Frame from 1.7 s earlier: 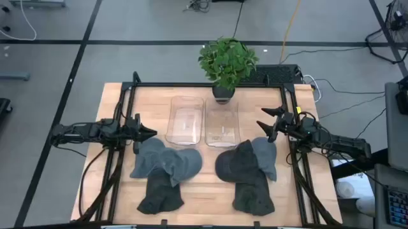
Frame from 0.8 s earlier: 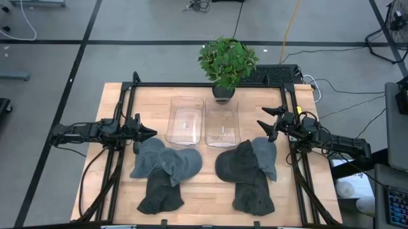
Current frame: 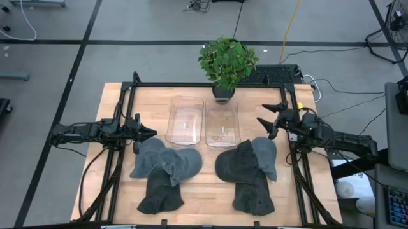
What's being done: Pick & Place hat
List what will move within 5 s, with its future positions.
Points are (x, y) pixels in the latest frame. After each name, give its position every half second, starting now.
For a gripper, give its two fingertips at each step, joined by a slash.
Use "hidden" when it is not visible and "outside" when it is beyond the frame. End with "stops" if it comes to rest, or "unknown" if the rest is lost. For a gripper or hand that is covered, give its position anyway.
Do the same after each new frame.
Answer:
robot's right gripper: (257, 117)/(262, 105) (257, 113)/(261, 101) (263, 107)/(267, 94) (260, 119)/(266, 111) (262, 132)/(270, 126) (259, 144)/(269, 136) (253, 155)/(264, 147) (250, 158)/(262, 150) (248, 160)/(259, 152) (244, 163)/(254, 157) (248, 162)/(251, 160)

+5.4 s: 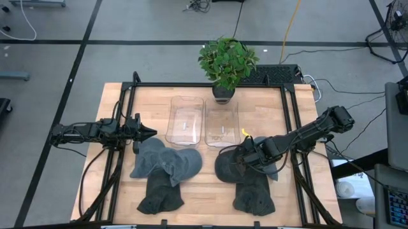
black baseball cap: (236, 164) (241, 162) (244, 155) (242, 147) (239, 140) (227, 119) (228, 111) (224, 114) (221, 113) stops
robot's right gripper: (249, 161)/(249, 161) (246, 162)/(246, 162) (246, 155)/(246, 155) (254, 146)/(254, 146) (246, 138)/(246, 138) (238, 116)/(238, 116) (236, 107)/(236, 107) (230, 105)/(230, 105) (228, 104)/(228, 104) (230, 105)/(230, 104) (231, 106)/(233, 97)

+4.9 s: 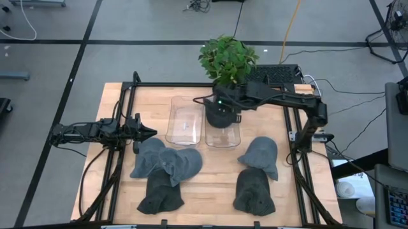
robot's right gripper: (232, 102)/(233, 95) (225, 116)/(225, 113) (222, 108)/(222, 108) (222, 109)/(222, 109) (223, 112)/(223, 112) (223, 113)/(223, 113) (222, 106)/(222, 106) (234, 113)/(234, 113) (238, 120)/(238, 120) (247, 144)/(248, 141) (256, 185)/(257, 175)

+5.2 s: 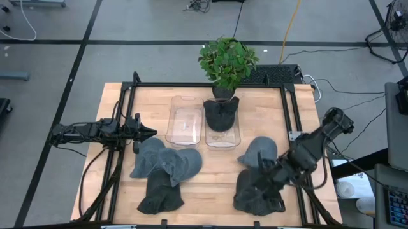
black baseball cap: (253, 193) (253, 193) (253, 193) (254, 193) (255, 193) (255, 193) (252, 192) (251, 190) (247, 181) (244, 174) (239, 166)
robot's right gripper: (262, 201)/(260, 190) (274, 217)/(272, 206) (265, 203)/(262, 192) (260, 197)/(260, 187) (257, 194)/(258, 185) (256, 191)/(257, 190) (251, 192)/(251, 192) (253, 186)/(253, 186) (253, 175)/(253, 175) (249, 165)/(249, 165) (248, 162)/(248, 162)

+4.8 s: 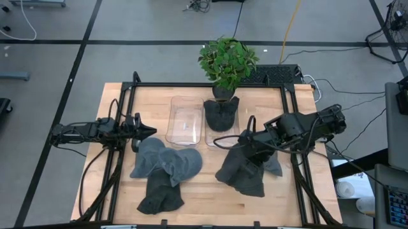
black baseball cap: (242, 170) (235, 159) (214, 136) (212, 133) (203, 119) (204, 103) (206, 96) (205, 94) stops
robot's left gripper: (157, 131)/(157, 132) (157, 131)/(157, 132) (156, 128)/(156, 130) (149, 111)/(148, 121) (154, 95)/(154, 106) (166, 100)/(165, 110) (181, 107)/(179, 118) (191, 110)/(189, 121) (195, 120)/(192, 131) (207, 121)/(207, 132) (207, 121)/(207, 130)
robot's right gripper: (248, 163)/(248, 163) (242, 152)/(242, 152) (222, 131)/(222, 131) (222, 129)/(222, 129) (210, 115)/(210, 115) (218, 100)/(218, 100) (221, 91)/(221, 91) (218, 93)/(218, 93) (217, 94)/(217, 94) stops

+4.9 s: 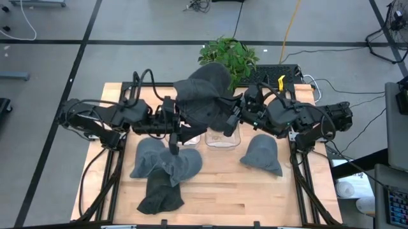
black baseball cap: (203, 95) (202, 95) (196, 109) (179, 152) (173, 154) (167, 157) (164, 158) (177, 156) (186, 156) (188, 162) (190, 167)
robot's left gripper: (207, 119)/(207, 130) (207, 127)/(207, 128) (205, 135)/(205, 135) (178, 162)/(177, 162) (156, 176)/(156, 176) (160, 171)/(160, 171) (168, 165)/(168, 165) (172, 156)/(172, 156) (172, 156)/(172, 156) (177, 164)/(177, 164) (182, 168)/(182, 168)
robot's right gripper: (216, 96)/(216, 96) (215, 97)/(215, 97) (212, 103)/(213, 101) (235, 127)/(233, 120) (231, 139)/(227, 132) (208, 134)/(207, 129) (207, 127)/(206, 122) (210, 129)/(209, 121) (200, 134)/(197, 124) (198, 142)/(194, 130) (199, 153)/(195, 140)

